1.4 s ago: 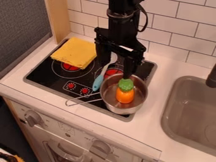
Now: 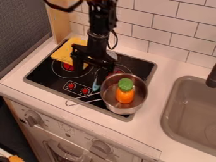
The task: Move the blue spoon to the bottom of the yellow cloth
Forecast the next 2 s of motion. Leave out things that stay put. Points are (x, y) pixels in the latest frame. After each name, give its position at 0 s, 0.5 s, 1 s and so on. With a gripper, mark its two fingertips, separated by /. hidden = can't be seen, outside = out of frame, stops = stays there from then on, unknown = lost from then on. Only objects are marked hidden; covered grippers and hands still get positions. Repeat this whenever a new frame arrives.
blue-handled spoon: (105, 71) (106, 70) (106, 71) (89, 70) (63, 67)
black robot gripper: (77, 75)/(100, 85) (86, 77)/(103, 84) (92, 80)/(103, 85) (77, 80)/(85, 85) (51, 79)/(59, 83)

